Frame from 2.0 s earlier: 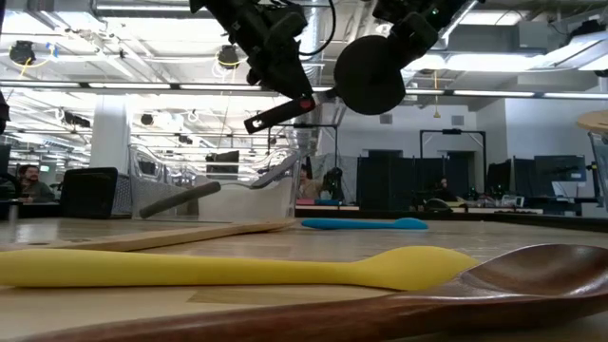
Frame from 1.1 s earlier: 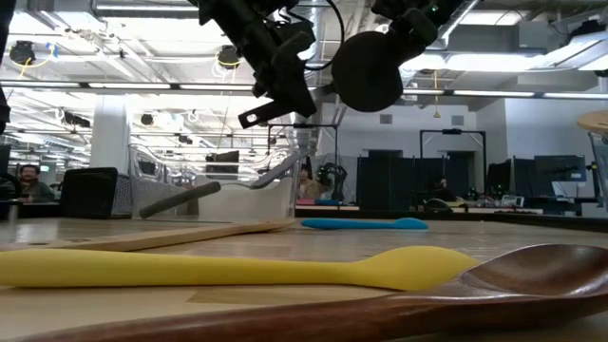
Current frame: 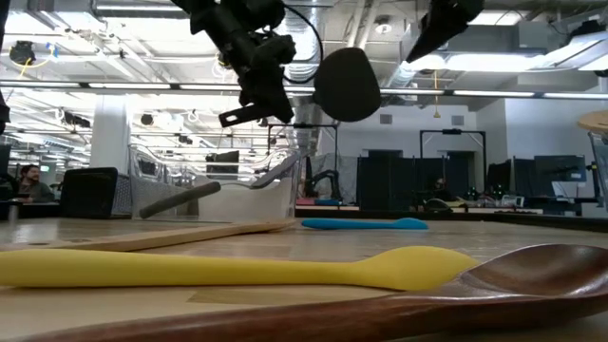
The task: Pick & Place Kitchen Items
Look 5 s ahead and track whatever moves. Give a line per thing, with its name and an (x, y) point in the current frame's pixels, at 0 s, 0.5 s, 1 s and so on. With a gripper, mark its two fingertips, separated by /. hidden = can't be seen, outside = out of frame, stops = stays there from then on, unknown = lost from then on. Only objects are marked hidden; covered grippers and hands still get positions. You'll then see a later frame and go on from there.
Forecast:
black round-headed spatula: (317, 94) (283, 90) (248, 110) (242, 140) (237, 161) (233, 175) stops
robot's left gripper: (291, 117)/(293, 116) (263, 121)/(264, 118) (222, 138)/(223, 136) (227, 173)/(228, 171) (224, 178)/(230, 174) (223, 138)/(232, 134) (229, 67)/(231, 55) (240, 58)/(240, 51) (260, 66)/(260, 64) (279, 64)/(279, 64) (279, 70)/(279, 70)
robot's right gripper: (410, 59)/(407, 63) (420, 54)/(417, 59) (403, 71)/(402, 74) (400, 81)/(399, 84) (402, 81)/(400, 84) (402, 81)/(400, 84) (401, 80)/(399, 83) (394, 74)/(393, 79) (394, 72)/(393, 77) (404, 91)/(404, 92) (400, 73)/(400, 73)

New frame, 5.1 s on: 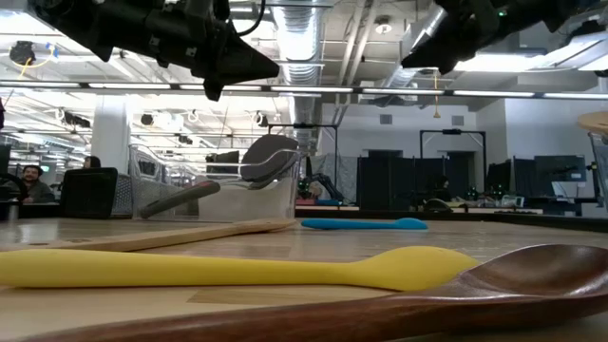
robot's left gripper: (279, 71)/(279, 71) (278, 74)/(278, 73) (278, 71)/(278, 71) (316, 64)/(316, 64) (339, 96)/(339, 96) (343, 142)/(343, 142) (373, 141)/(373, 141) (358, 160)/(358, 160) (349, 176)/(350, 176) (365, 186)/(365, 186) (359, 191)/(368, 190)
robot's right gripper: (401, 64)/(401, 64) (425, 57)/(425, 57) (431, 64)/(431, 64) (431, 68)/(431, 68) (432, 81)/(431, 81) stops

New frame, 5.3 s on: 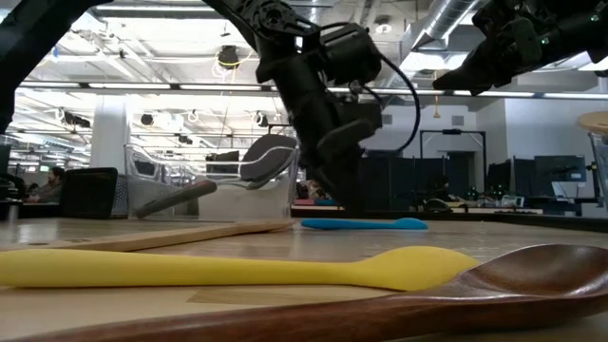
black round-headed spatula: (230, 175) (223, 175) (222, 175) (220, 175) (218, 175) (213, 175) (207, 176) stops
blue silicone spoon: (365, 224) (367, 224) (368, 224) (369, 224) (371, 224) (372, 224) (375, 224) (380, 225) (385, 225) stops
clear plastic bin: (211, 188) (204, 188) (202, 188) (200, 188) (198, 188) (196, 188) stops
grey-handled metal turner: (217, 185) (210, 185) (208, 185) (207, 185) (205, 185) (201, 185) (197, 184) stops
robot's left gripper: (351, 209)/(358, 210) (342, 225)/(349, 226) (350, 215)/(357, 217) (351, 205)/(359, 206) (341, 218)/(348, 220) (339, 228)/(346, 230) (340, 232)/(345, 233) (345, 230)/(346, 231) (352, 203)/(352, 203) (356, 197)/(357, 196) (349, 203)/(354, 203)

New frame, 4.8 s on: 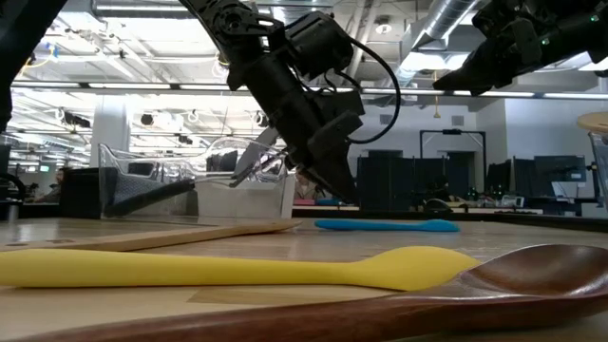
black round-headed spatula: (203, 177) (201, 177) (201, 177) (201, 177) (219, 176) (237, 176) stops
clear plastic bin: (193, 188) (192, 188) (192, 188) (192, 188) (205, 188) (219, 188) stops
grey-handled metal turner: (195, 184) (194, 184) (194, 184) (194, 184) (209, 185) (223, 186) stops
robot's left gripper: (349, 202)/(353, 202) (354, 190)/(356, 190) (364, 121)/(365, 121) (236, 140)/(236, 140) (202, 201)/(202, 202) (244, 201)/(244, 201) (264, 159)/(264, 159) (301, 162)/(301, 162) (327, 184)/(327, 184) (328, 190)/(328, 190) (322, 212)/(322, 212)
robot's right gripper: (433, 86)/(433, 86) (433, 86)/(433, 86) (433, 86)/(433, 86) (433, 86)/(433, 86) (433, 86)/(433, 86) (433, 86)/(433, 86) (433, 86)/(433, 86) (433, 86)/(433, 86) (433, 86)/(433, 86) (442, 105)/(442, 105) (444, 108)/(444, 108)

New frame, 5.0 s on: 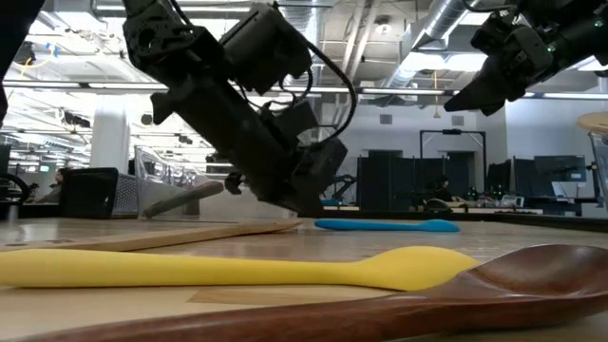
blue silicone spoon: (388, 225) (393, 223) (398, 221) (397, 219) (395, 218) (394, 218) (397, 205) (405, 170) (421, 119) (452, 77) (478, 81)
robot's left gripper: (322, 212)/(322, 212) (322, 218)/(322, 218) (322, 219)/(322, 219) (322, 220)/(323, 220) (322, 220)/(322, 220) (321, 221)/(322, 221) (320, 223)/(320, 223) (341, 187)/(342, 187) (319, 101)/(319, 101) (278, 117)/(278, 117) (255, 116)/(255, 116)
robot's right gripper: (444, 108)/(444, 108) (444, 108)/(444, 108) (450, 147)/(450, 147) (437, 179)/(425, 182) (417, 218)/(403, 217) (412, 234)/(406, 233) (407, 215)/(405, 215) (411, 201)/(410, 200) (421, 126)/(420, 126) (443, 74)/(443, 75) (469, 95)/(471, 96)

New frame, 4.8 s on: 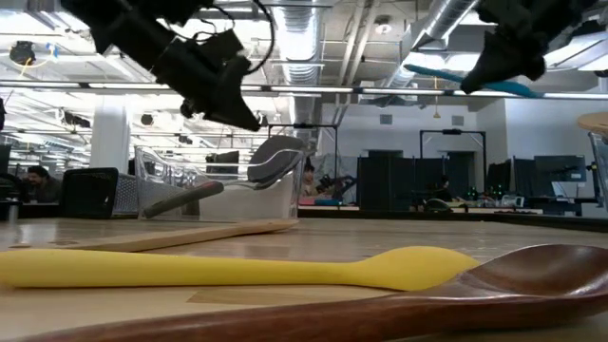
blue silicone spoon: (473, 82) (485, 80) (509, 70) (536, 59) (572, 55) (603, 81) hidden hidden hidden hidden hidden
robot's left gripper: (258, 131)/(258, 131) (237, 121)/(237, 121) (238, 101)/(238, 101) (240, 94)/(241, 94) (241, 92)/(241, 92) (242, 90)/(242, 90) (242, 87)/(242, 87) stops
robot's right gripper: (462, 89)/(463, 91) (472, 95)/(474, 97) (500, 56)/(502, 58) (541, 66)/(545, 67) outside outside outside outside outside outside outside

